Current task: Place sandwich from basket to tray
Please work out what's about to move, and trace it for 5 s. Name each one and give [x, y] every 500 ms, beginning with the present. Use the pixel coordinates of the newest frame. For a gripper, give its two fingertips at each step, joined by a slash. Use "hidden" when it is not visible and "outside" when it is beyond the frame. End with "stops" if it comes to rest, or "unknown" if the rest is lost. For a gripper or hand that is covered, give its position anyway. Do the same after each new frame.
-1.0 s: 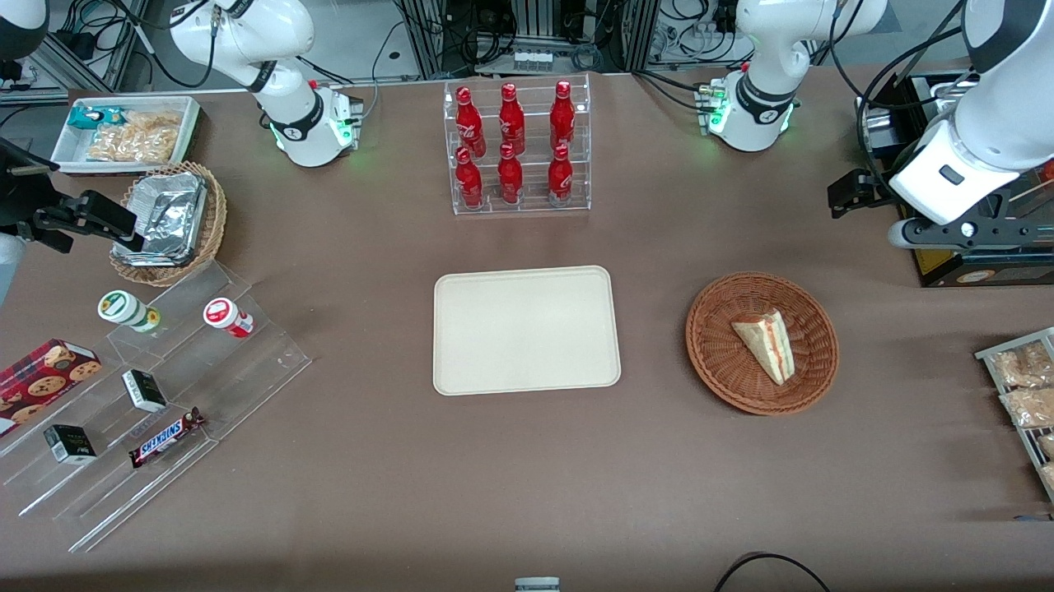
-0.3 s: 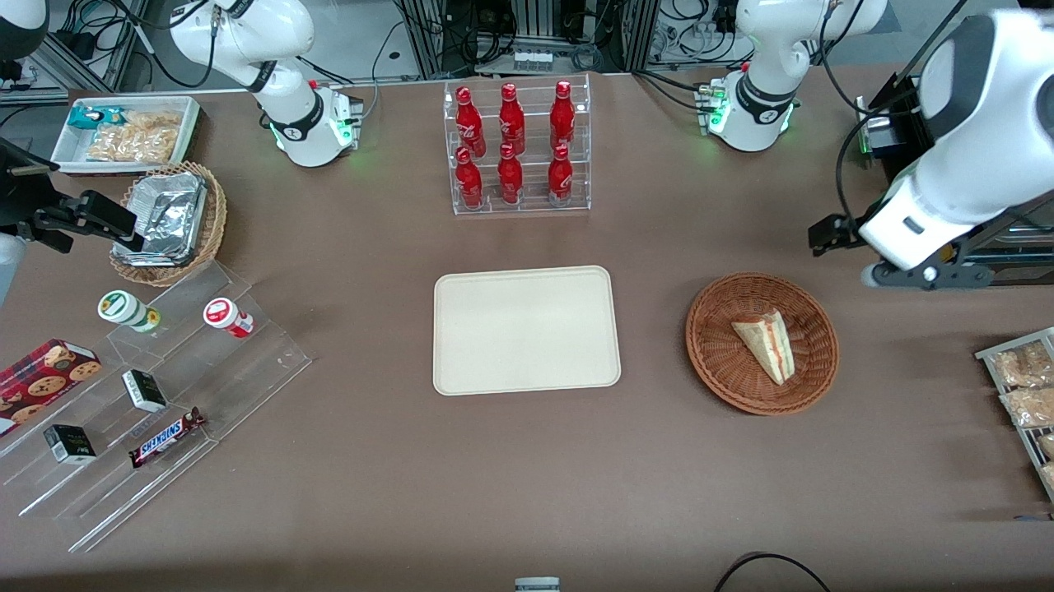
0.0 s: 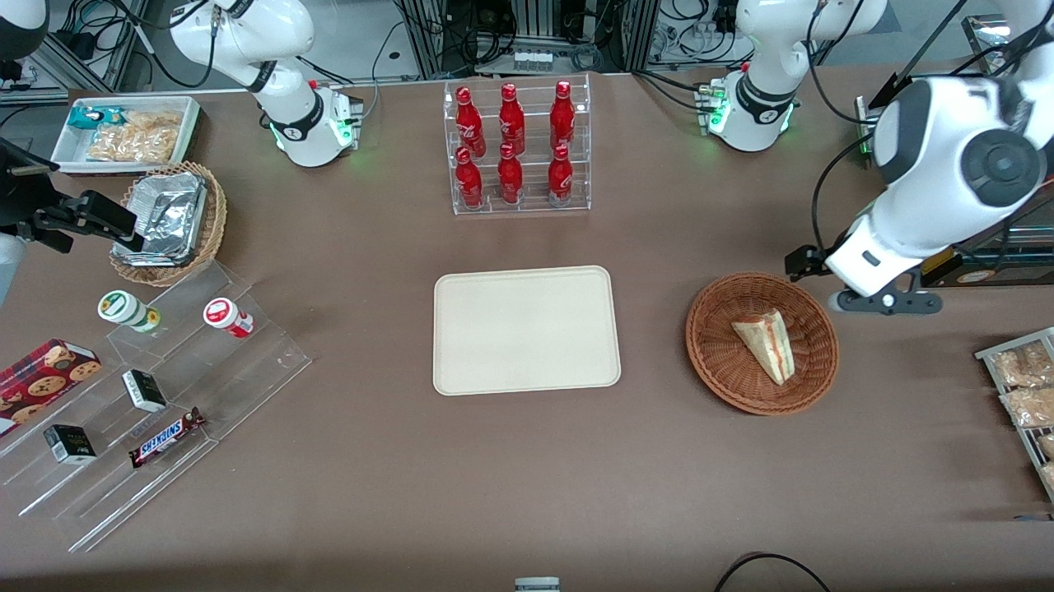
wrapped triangular sandwich: [766, 345] [766, 345] [766, 345] [766, 345] [768, 341] [733, 329] [665, 323] [594, 319] [546, 319] [533, 324] [530, 327]
gripper: [796, 276]/[853, 277] [770, 303]/[819, 301] [761, 320]/[803, 303] [751, 341]/[785, 317] [759, 333]/[774, 323] [740, 316]/[747, 313] [666, 299]/[673, 298] [585, 289]/[592, 288] [538, 297]/[545, 296] [527, 307]/[533, 305] [526, 310]/[532, 309]

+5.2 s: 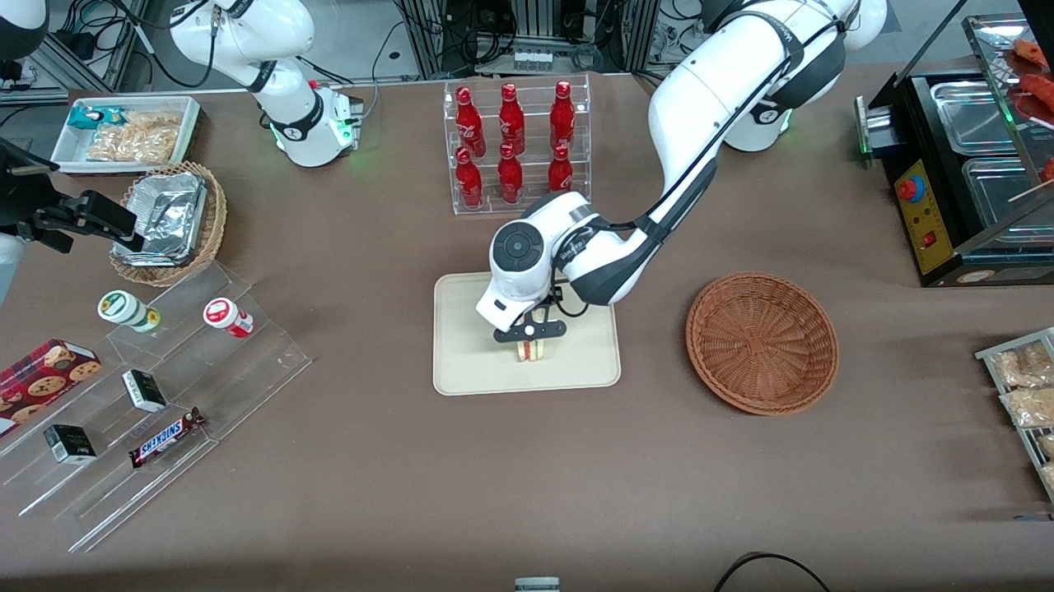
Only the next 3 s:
gripper: [525, 310]/[532, 309] [512, 312]/[541, 308] [511, 304]/[560, 297] [587, 312]/[638, 296] [666, 317]/[720, 302] [728, 287]/[786, 280] [802, 263]/[864, 264]

